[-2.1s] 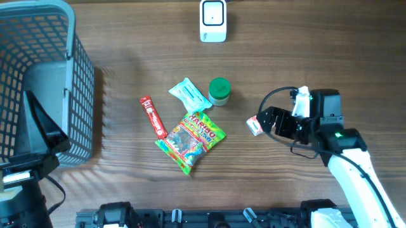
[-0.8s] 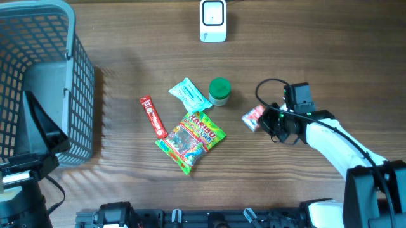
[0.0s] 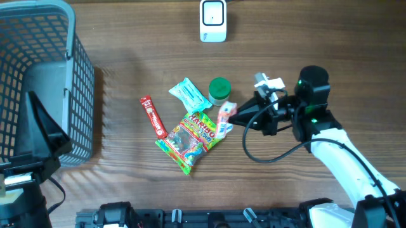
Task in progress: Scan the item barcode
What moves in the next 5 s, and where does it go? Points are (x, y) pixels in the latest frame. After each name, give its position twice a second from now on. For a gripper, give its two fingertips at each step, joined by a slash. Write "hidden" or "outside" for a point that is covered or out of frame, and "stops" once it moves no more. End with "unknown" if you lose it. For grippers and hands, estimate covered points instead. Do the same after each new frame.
small red and white tissue pack: (226, 120) (215, 117) (210, 98) (219, 72) hidden hidden (221, 16) (220, 17) (225, 13) (243, 6) hidden
robot's left gripper: outside/(29, 86) outside outside outside (42, 160)/(104, 162) (65, 140)/(118, 144) (68, 141)/(120, 145) (74, 143)/(123, 147) (75, 144)/(124, 148) (78, 145)/(125, 149) (87, 145)/(132, 153)
robot's right gripper: (228, 119)/(228, 119) (217, 113)/(217, 113) (215, 105)/(215, 105) (220, 80)/(220, 80) (253, 36)/(254, 36) (225, 8)/(226, 7) (223, 18)/(224, 18) (221, 15)/(221, 14) (214, 26)/(214, 25) (246, 7)/(246, 7) (396, 65)/(397, 66)

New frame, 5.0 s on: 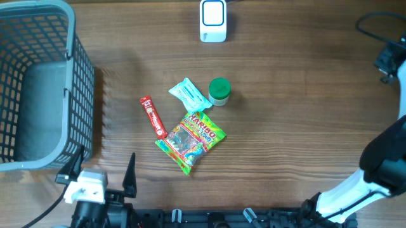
white jar with green lid: (219, 91) (219, 91) (219, 91) (219, 91) (219, 91) (222, 94) (227, 99) (227, 99) (227, 99) (225, 103) (225, 110)
robot's left gripper: (87, 145)/(132, 153) (122, 123)/(158, 137) (144, 125)/(173, 144) (133, 124)/(165, 136) stops
robot's right gripper: (396, 65)/(397, 66) (354, 65)/(378, 83) (260, 73)/(287, 89) (221, 76)/(248, 95) (204, 78)/(226, 98) (212, 94)/(231, 105) (217, 92)/(249, 88) (220, 84)/(234, 113) (218, 88)/(228, 116) (223, 98)/(234, 112) (217, 111)/(234, 111)

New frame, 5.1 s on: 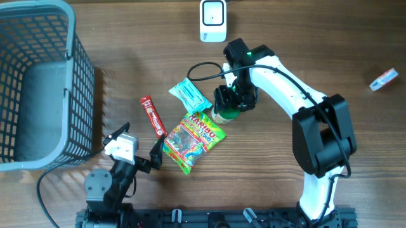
white jar with green lid: (225, 111) (226, 110) (226, 110) (226, 110) (225, 101) (225, 92) (226, 90) (225, 91) (225, 95) (224, 102) (218, 102)
robot's right gripper: (216, 112)/(235, 110) (214, 99)/(244, 103) (223, 103)/(247, 123) (215, 101)/(229, 126) (217, 104)/(233, 117) (222, 103)/(250, 96) (213, 82)/(243, 94) (213, 87)/(239, 99) (217, 93)/(234, 101) (212, 107)/(231, 114) (201, 103)/(221, 110)

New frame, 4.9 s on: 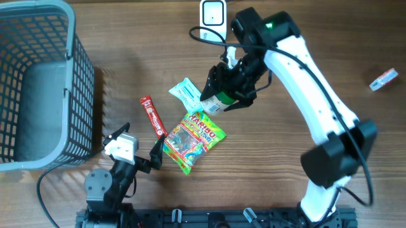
small red and white tissue pack: (383, 79) (383, 79) (383, 79) (383, 79) (383, 79) hidden hidden hidden (395, 84) stops
white jar with green lid: (218, 102) hidden hidden hidden hidden hidden (384, 91) (383, 88) stops
robot's right gripper: (202, 100)/(223, 109) (197, 65)/(218, 68) (196, 12)/(217, 11) (204, 5)/(224, 5) (226, 21)/(246, 20) (337, 53)/(355, 66) (374, 80)/(392, 98) (345, 42)/(370, 67) (194, 97)/(221, 91) (179, 103)/(202, 94) (181, 108)/(194, 100)

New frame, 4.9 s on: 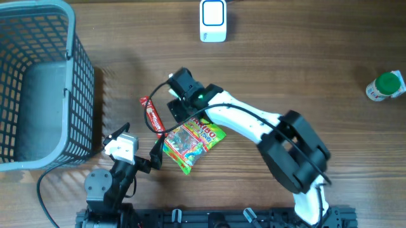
teal wipes packet: hidden hidden (213, 109) (213, 109) (213, 109) (215, 112) (218, 117) (213, 105) (206, 88) (204, 70) (206, 23)
robot's right gripper: (176, 109)/(195, 98) (194, 105)/(195, 105) (213, 91)/(214, 91) (213, 107)/(237, 105) (208, 119)/(229, 110) (199, 120)/(220, 107) (215, 112)/(216, 111) (202, 91)/(203, 91) (203, 84)/(204, 86) (203, 82)/(204, 83) (210, 6)/(212, 6)

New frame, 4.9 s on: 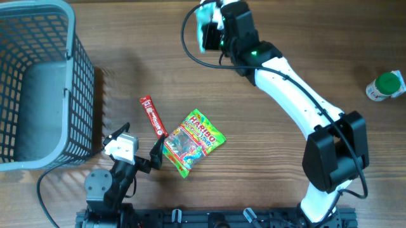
teal wipes packet: (206, 27) (206, 8) (269, 9) (324, 55) (349, 86) (353, 86) stops
green Haribo candy bag: (192, 142) (192, 142) (192, 142) (192, 142) (192, 142) (192, 142) (192, 142) (197, 142) (207, 142) (215, 142) (213, 141)
robot's right gripper: (206, 24)/(208, 24) (206, 5)/(207, 5) (240, 13)/(242, 12) (349, 62)/(351, 63) (351, 75)/(367, 95) (245, 87)/(272, 104) (190, 129)/(216, 146) (191, 145)/(209, 161) (209, 148)/(210, 149) (218, 139)/(218, 140) (214, 133)/(214, 133)

